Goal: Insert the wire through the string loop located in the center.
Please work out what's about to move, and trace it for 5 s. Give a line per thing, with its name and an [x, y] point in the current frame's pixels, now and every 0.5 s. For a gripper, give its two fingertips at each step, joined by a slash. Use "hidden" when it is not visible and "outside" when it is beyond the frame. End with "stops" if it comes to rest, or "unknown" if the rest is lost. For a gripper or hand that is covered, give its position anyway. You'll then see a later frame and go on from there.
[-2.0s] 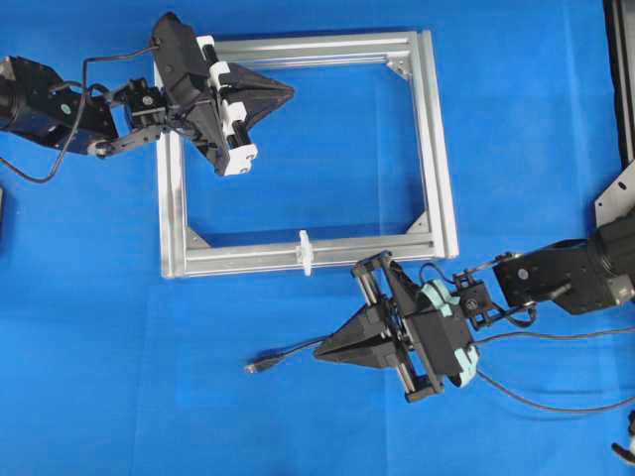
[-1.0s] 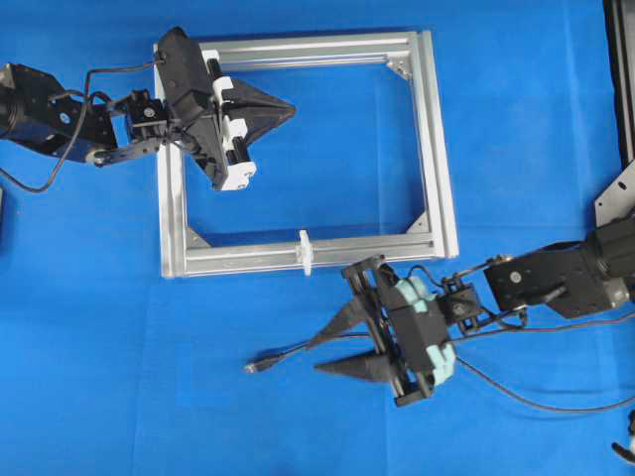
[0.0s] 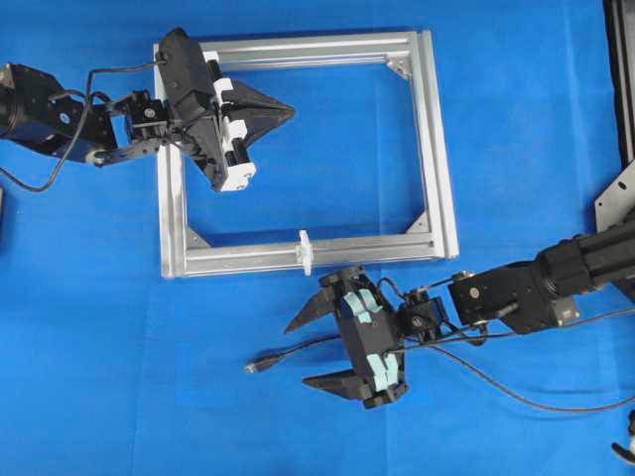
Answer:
black wire with USB plug: [442, 353] [442, 353] [442, 352] [443, 349] [444, 346] [446, 345] [474, 325] [482, 314] [490, 303] [482, 309] [471, 319]
robot's left gripper: [293, 109]/[295, 114] [293, 110]/[294, 115] [293, 113]/[294, 117] [293, 114]/[294, 118] [293, 114]/[294, 118] [293, 115]/[294, 119] [294, 118]/[295, 123] [295, 122]/[296, 127] [295, 125]/[297, 130] stops
robot's right gripper: [307, 387]/[291, 330] [307, 381]/[294, 332] [307, 367]/[301, 338] [305, 352]/[305, 351] [311, 346]/[310, 344] [313, 344]/[313, 342] [361, 328]/[360, 327] [401, 314]/[401, 312] [398, 308]/[398, 307] [389, 266]/[389, 264] [370, 326]/[369, 325]

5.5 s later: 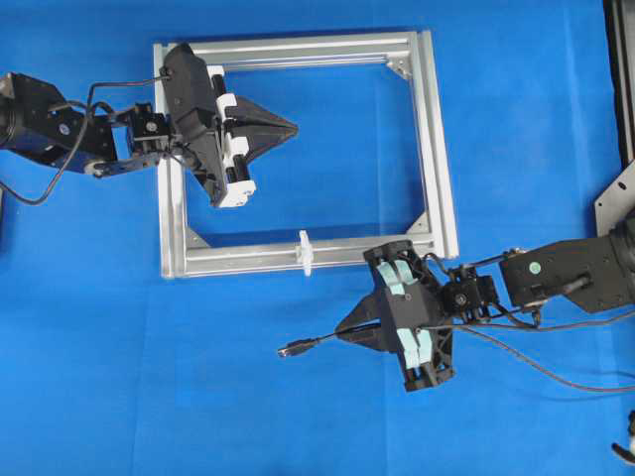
robot's left gripper: [296, 128]/[298, 132] [297, 130]/[298, 135] [283, 143]/[283, 148] [229, 147]/[229, 152] [195, 160]/[195, 166] [188, 161]/[189, 166] [169, 160]/[169, 166] [175, 137]/[175, 143] [200, 159]/[200, 164] [223, 222]/[223, 228] [221, 116]/[221, 122]
robot's right gripper: [343, 337]/[343, 335] [350, 365]/[337, 304] [398, 299]/[387, 235] [450, 245]/[443, 177] [448, 224]/[445, 158] [442, 218]/[440, 152] [451, 206]/[451, 138] [434, 222]/[431, 155] [412, 231]/[407, 161] [401, 142]/[411, 78] [388, 238]/[385, 176]

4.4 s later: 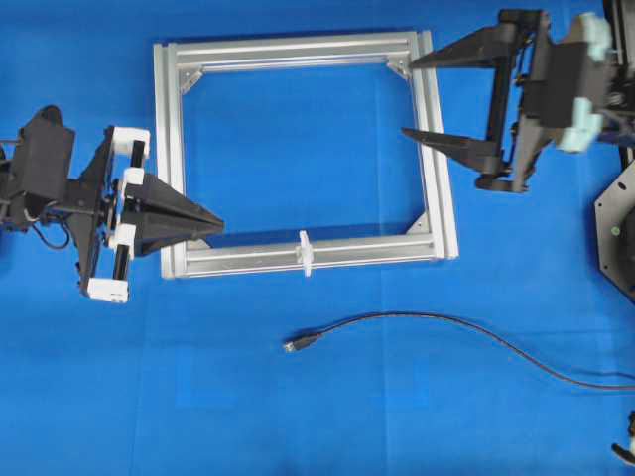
robot's left gripper: [220, 224]/[219, 230] [222, 135]/[222, 141] [219, 145]/[220, 150] [219, 222]/[219, 228] [230, 128]/[230, 135] [231, 191]/[231, 197] [246, 178]/[246, 183] [263, 97]/[264, 103] [245, 211]/[245, 218] [252, 226]/[252, 232] [274, 117]/[275, 122]
robot's right gripper: [408, 134]/[418, 67] [389, 211]/[390, 150] [391, 253]/[382, 183] [392, 152]/[398, 83] [377, 211]/[379, 150] [377, 154]/[387, 96] [375, 172]/[379, 101] [387, 281]/[375, 213] [359, 174]/[364, 114] [353, 134]/[361, 65] [379, 268]/[368, 199]

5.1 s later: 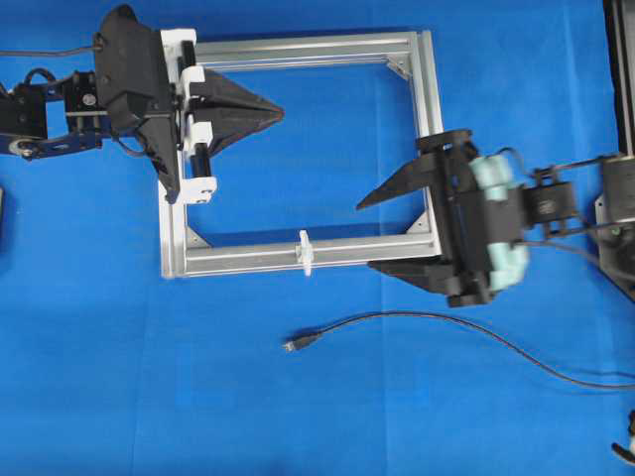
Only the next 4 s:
robot's left gripper: [281, 112]/[281, 117] [276, 223]/[275, 229] [260, 221]/[259, 226] [277, 135]/[277, 141] [280, 220]/[280, 226] [261, 216]/[260, 222] [271, 149]/[272, 154] [283, 188]/[283, 194] [259, 221]/[258, 226]
robot's right gripper: [375, 270]/[365, 203] [357, 175]/[362, 116] [351, 125]/[361, 59] [374, 255]/[365, 186] [370, 180]/[374, 120] [361, 135]/[369, 68] [390, 236]/[383, 166] [379, 213]/[378, 151] [360, 138]/[368, 74]

